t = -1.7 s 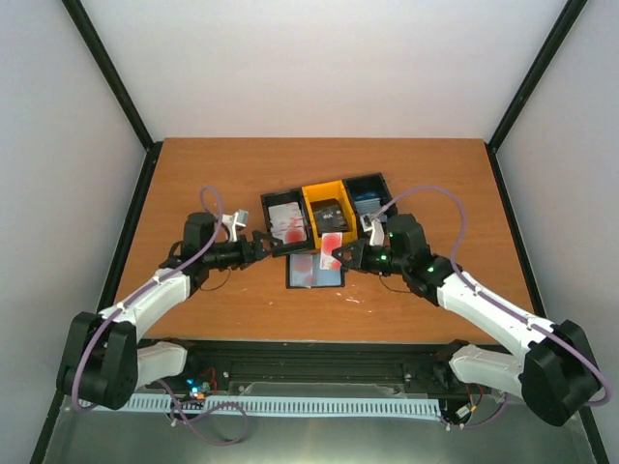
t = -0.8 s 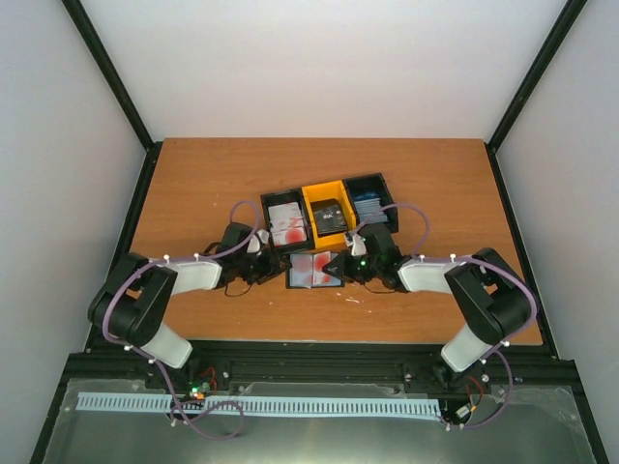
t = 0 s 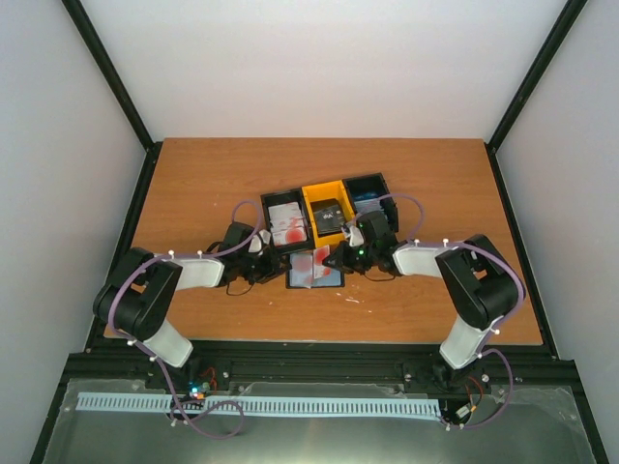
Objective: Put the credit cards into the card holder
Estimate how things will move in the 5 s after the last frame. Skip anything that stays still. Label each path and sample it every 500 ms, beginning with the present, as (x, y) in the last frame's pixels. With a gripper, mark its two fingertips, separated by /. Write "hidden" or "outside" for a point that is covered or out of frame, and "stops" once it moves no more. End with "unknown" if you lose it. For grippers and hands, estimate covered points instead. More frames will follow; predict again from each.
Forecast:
red and white credit card: (322, 262) (318, 264) (315, 266) (311, 268) (319, 269) (321, 269) (317, 270) (314, 269) stops
robot's left gripper: (284, 271)/(291, 267) (284, 271)/(291, 267) (285, 271)/(292, 267) (285, 271)/(292, 267) (285, 271)/(292, 267) (285, 272)/(292, 267) (287, 273)/(293, 270) (288, 275)/(295, 272) (287, 258)/(292, 256) (287, 242)/(293, 239) (285, 267)/(294, 262)
robot's right gripper: (323, 263)/(324, 263) (321, 268)/(321, 268) (318, 269)/(319, 269) (312, 269)/(314, 271) (311, 269)/(320, 273) (316, 269)/(329, 272) (314, 272)/(327, 273) (311, 268)/(325, 269) stops

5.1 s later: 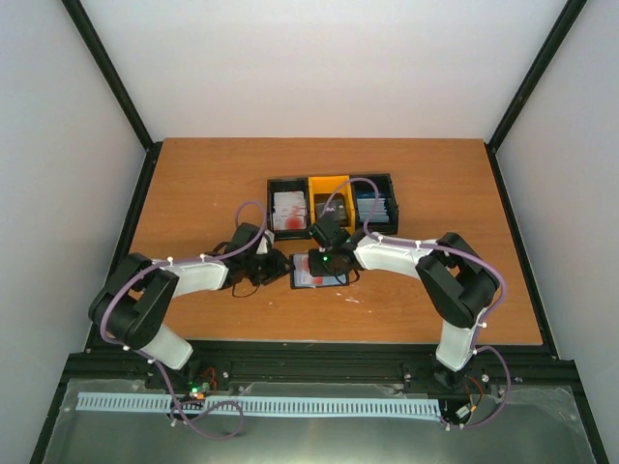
black card holder: (319, 270) (319, 270) (318, 270) (318, 270) (318, 270) (317, 270) (308, 270) (302, 271) stops
robot's left gripper: (286, 272)/(295, 268) (289, 275)/(295, 272) (278, 264)/(290, 257) (277, 264)/(292, 257) (278, 266)/(292, 258) (278, 266)/(292, 258) (269, 269)/(281, 261) (258, 269)/(271, 260) (257, 270)/(271, 261) (254, 277)/(268, 267) (260, 277)/(275, 269)
robot's right gripper: (311, 268)/(321, 268) (302, 270)/(312, 269) (311, 252)/(330, 249) (329, 264)/(350, 258) (343, 260)/(355, 257) (345, 258)/(347, 258) (310, 253)/(311, 253) (286, 252)/(288, 252) (281, 254)/(284, 254) (266, 265)/(275, 265) (284, 246)/(302, 246)

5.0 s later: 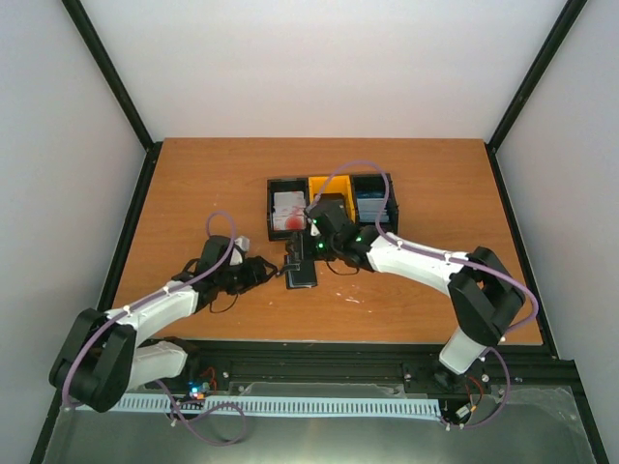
black card holder: (300, 270) (301, 269) (300, 268) (295, 267) (291, 266) (288, 264) (286, 259) (280, 247) (276, 249) (276, 254) (274, 260)
robot's left gripper: (261, 276)/(276, 269) (277, 284)/(293, 278) (284, 282)/(294, 277) (284, 281)/(288, 278) (279, 279)/(281, 278) (274, 280)/(278, 277) (260, 260)/(274, 253) (263, 252)/(279, 245) (266, 237)/(272, 235) (268, 241)/(272, 239) (264, 248)/(269, 245)
robot's right gripper: (286, 247)/(304, 247) (305, 274)/(322, 276) (302, 275)/(315, 277) (295, 273)/(308, 277) (289, 268)/(302, 272) (290, 269)/(292, 270) (295, 263)/(297, 263) (287, 251)/(289, 251) (285, 253)/(286, 253) (288, 253)/(301, 250) (271, 293)/(289, 271)

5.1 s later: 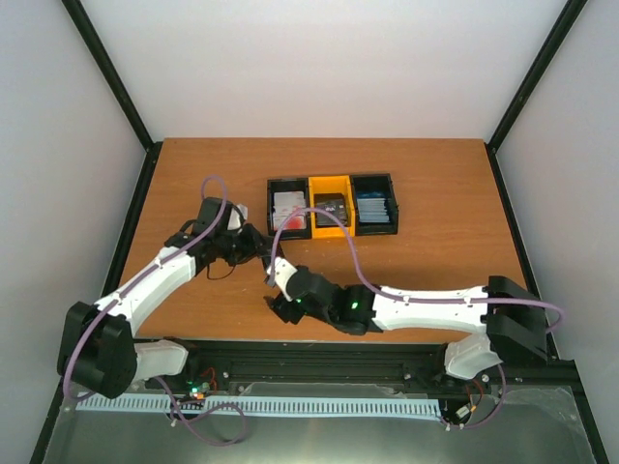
black card holder: (274, 261) (276, 260) (277, 261) (283, 264) (305, 275) (307, 276) (307, 276) (309, 276) (312, 275) stops
robot's left gripper: (265, 247)/(270, 243) (267, 248)/(272, 245) (267, 255)/(274, 249) (261, 251)/(280, 236) (237, 245)/(258, 227) (254, 266)/(271, 251) (267, 278)/(284, 266) (278, 279)/(292, 270) (282, 274)/(295, 267) (284, 273)/(296, 267) (294, 275)/(305, 269)
robot's right gripper: (266, 296)/(284, 273) (271, 284)/(284, 269) (269, 272)/(271, 270) (277, 271)/(277, 270) (316, 272)/(317, 272) (318, 277)/(322, 279) (320, 263)/(338, 268) (320, 275)/(333, 270) (325, 279)/(335, 272) (333, 266)/(345, 263) (325, 253)/(341, 252)

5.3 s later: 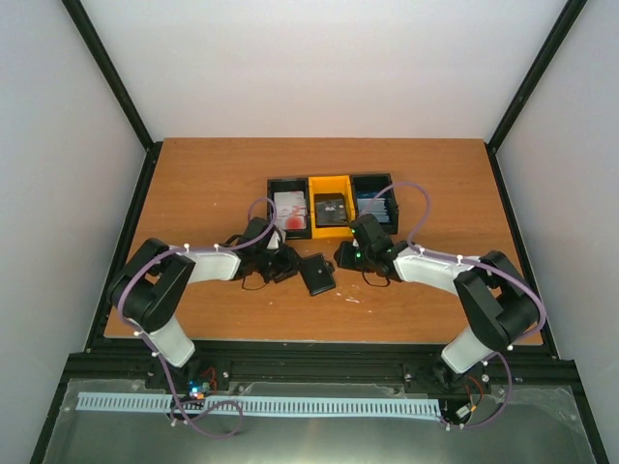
robot's right gripper: (335, 255)/(346, 257) (330, 265)/(336, 266) (330, 272)/(340, 275) (331, 272)/(340, 274) (325, 266)/(332, 267) (316, 260)/(326, 259) (319, 267)/(329, 265) (321, 272)/(328, 270) (324, 269)/(324, 269) (318, 268)/(319, 268) (315, 270)/(316, 270)

